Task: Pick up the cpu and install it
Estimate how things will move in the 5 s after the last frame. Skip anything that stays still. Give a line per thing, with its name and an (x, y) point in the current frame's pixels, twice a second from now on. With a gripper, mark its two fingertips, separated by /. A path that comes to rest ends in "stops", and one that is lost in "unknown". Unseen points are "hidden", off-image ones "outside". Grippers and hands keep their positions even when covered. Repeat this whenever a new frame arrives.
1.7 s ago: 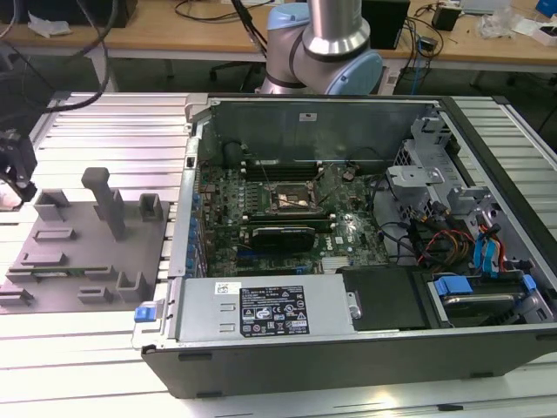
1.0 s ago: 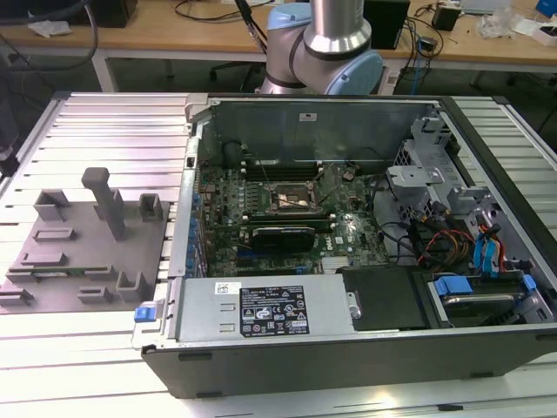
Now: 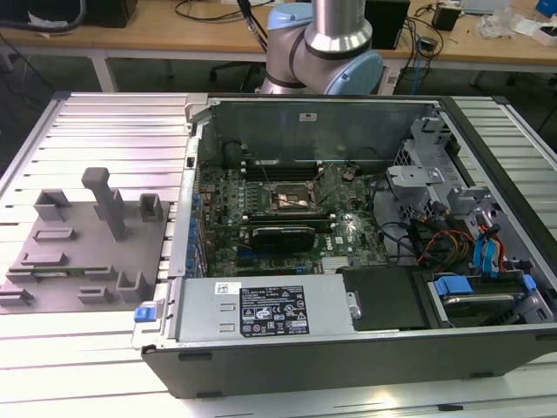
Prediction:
square silver CPU chip: hidden hidden hidden hidden hidden hidden hidden (1, 123) (7, 123) (16, 123) (29, 123)
gripper: outside outside outside outside outside (7, 132)/outside (21, 132)/outside (33, 132)/outside (42, 132)/(1, 133) (50, 132)/(9, 133) (66, 132)/(25, 133)

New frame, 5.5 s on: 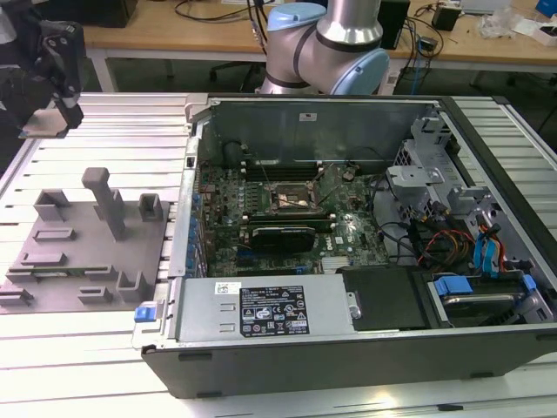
square silver CPU chip: (45, 123) (55, 123) (64, 123) (73, 123) (88, 123) (105, 123) (121, 123) (138, 123) (152, 123) (172, 123) (189, 123)
gripper: (79, 132)/(39, 133) (90, 131)/(50, 133) (99, 131)/(59, 133) (106, 131)/(66, 133) (113, 131)/(73, 132) (133, 131)/(93, 132) (149, 131)/(109, 132) (164, 131)/(125, 132) (180, 131)/(141, 132) (201, 131)/(162, 132) (216, 130)/(177, 132)

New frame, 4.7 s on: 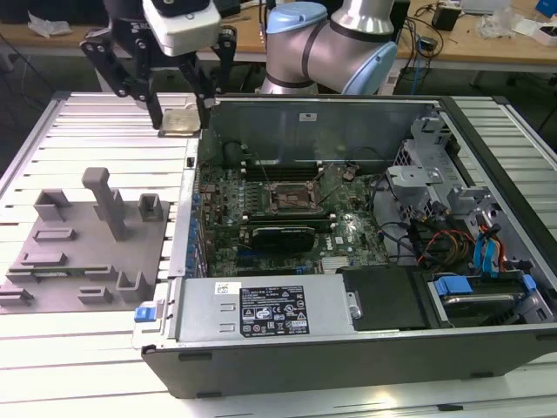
square silver CPU chip: (180, 123) (194, 123) (212, 123) (234, 123) (250, 123) (263, 124) (274, 125) (284, 131) (293, 137) (303, 143) (312, 149)
gripper: (206, 130)/(168, 132) (223, 130)/(184, 131) (237, 130)/(199, 131) (254, 130)/(216, 131) (269, 130)/(231, 132) (290, 131)/(252, 132) (293, 132)/(255, 133) (294, 139)/(258, 140) (300, 146)/(264, 147) (315, 152)/(279, 153) (328, 154)/(294, 155)

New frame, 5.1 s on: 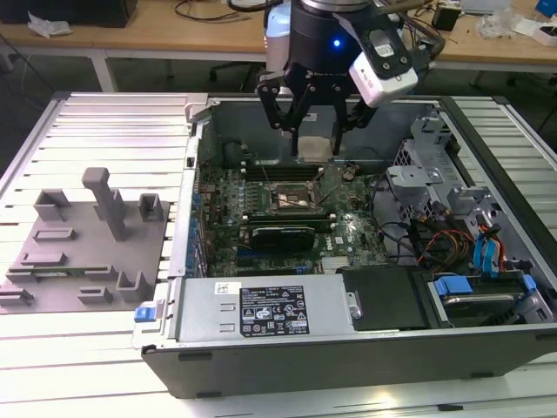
square silver CPU chip: (314, 150) (314, 152) (313, 154) (312, 156) (312, 159) (311, 160) (309, 160) (308, 161) stops
gripper: (331, 155)/(296, 156) (332, 157)/(298, 158) (330, 160)/(296, 161) (328, 161)/(295, 161) (327, 162)/(294, 163) (326, 164)/(294, 165) (324, 164)/(293, 164) (323, 164)/(292, 165) stops

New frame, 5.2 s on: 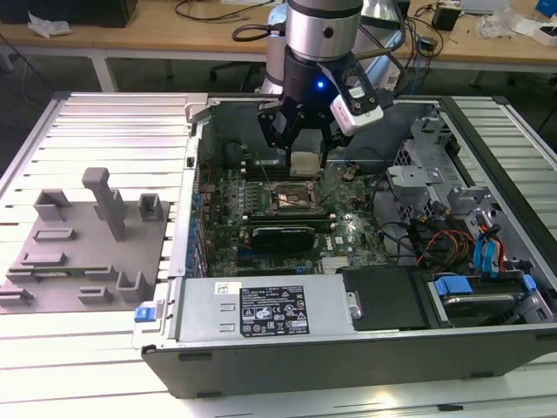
square silver CPU chip: (305, 164) (302, 166) (298, 169) (293, 173) (290, 174) stops
gripper: (319, 167)/(289, 167) (317, 169)/(288, 169) (312, 172)/(284, 173) (307, 176)/(278, 176) (304, 178)/(276, 178) stops

